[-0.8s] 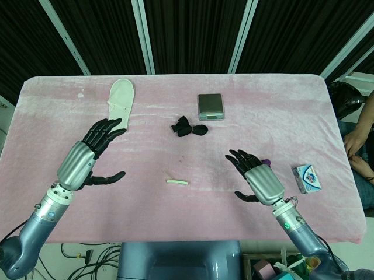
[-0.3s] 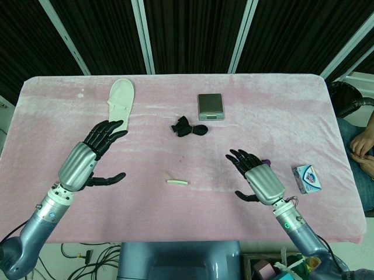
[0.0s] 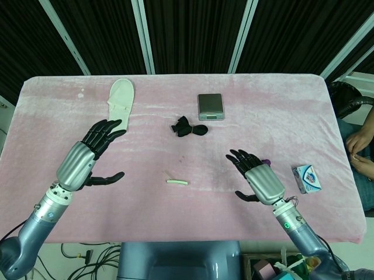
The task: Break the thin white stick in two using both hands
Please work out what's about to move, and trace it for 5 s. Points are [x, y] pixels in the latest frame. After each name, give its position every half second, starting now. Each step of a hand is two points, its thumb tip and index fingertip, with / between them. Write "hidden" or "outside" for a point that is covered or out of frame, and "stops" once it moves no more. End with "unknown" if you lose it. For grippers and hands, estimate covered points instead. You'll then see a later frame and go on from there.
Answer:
pale green-white flat stick: [177, 182] [177, 182] [177, 182] [177, 182] [177, 182] [177, 182] [177, 182] [181, 181] [187, 178] [186, 177] [176, 175]
thin tan stick: [170, 176] [170, 176] [170, 176] [170, 176] [170, 176] [171, 176] [172, 175] [174, 174] [179, 174] [177, 175] [166, 174]
left robot hand: [124, 173]/[126, 131] [119, 172]/[121, 132] [111, 173]/[114, 135] [105, 173]/[107, 136] [99, 170]/[100, 134] [97, 170]/[97, 134] [98, 171]/[99, 135] [101, 171]/[103, 135] [115, 169]/[121, 136] [137, 168]/[150, 141] [143, 173]/[157, 150]
right robot hand: [236, 192]/[226, 156] [230, 197]/[220, 161] [201, 202]/[191, 166] [184, 196]/[176, 169] [180, 192]/[176, 175] [179, 187]/[178, 179] [179, 185]/[179, 180] [183, 183]/[183, 179] [190, 180]/[190, 176] [189, 178]/[189, 175] [179, 177]/[178, 173]

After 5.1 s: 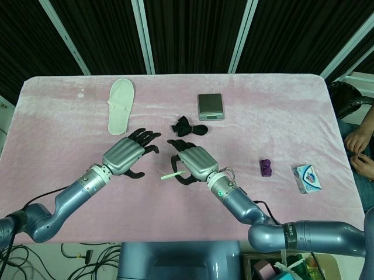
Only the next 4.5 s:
pale green-white flat stick: [174, 174] [174, 176] [174, 176] [175, 175] [181, 174] [190, 176] [195, 177] [197, 184] [199, 187] [199, 188]
thin tan stick: [164, 173] [164, 174] [164, 174] [164, 173] [160, 172] [138, 171] [133, 171] [138, 174] stops
left robot hand: [144, 174]/[158, 152] [151, 173]/[160, 160] [155, 172]/[159, 167] [157, 171]/[158, 169] [151, 170]/[152, 168] [132, 169]/[132, 167] [127, 170]/[128, 168] [133, 174]/[137, 164] [124, 172]/[132, 148] [79, 176]/[82, 146]
right robot hand: [176, 176]/[176, 173] [176, 177]/[175, 174] [177, 177]/[176, 174] [178, 176]/[178, 173] [184, 176]/[184, 173] [193, 177]/[193, 174] [197, 179]/[197, 176] [199, 187]/[194, 173] [211, 176]/[204, 145] [252, 171]/[249, 133]

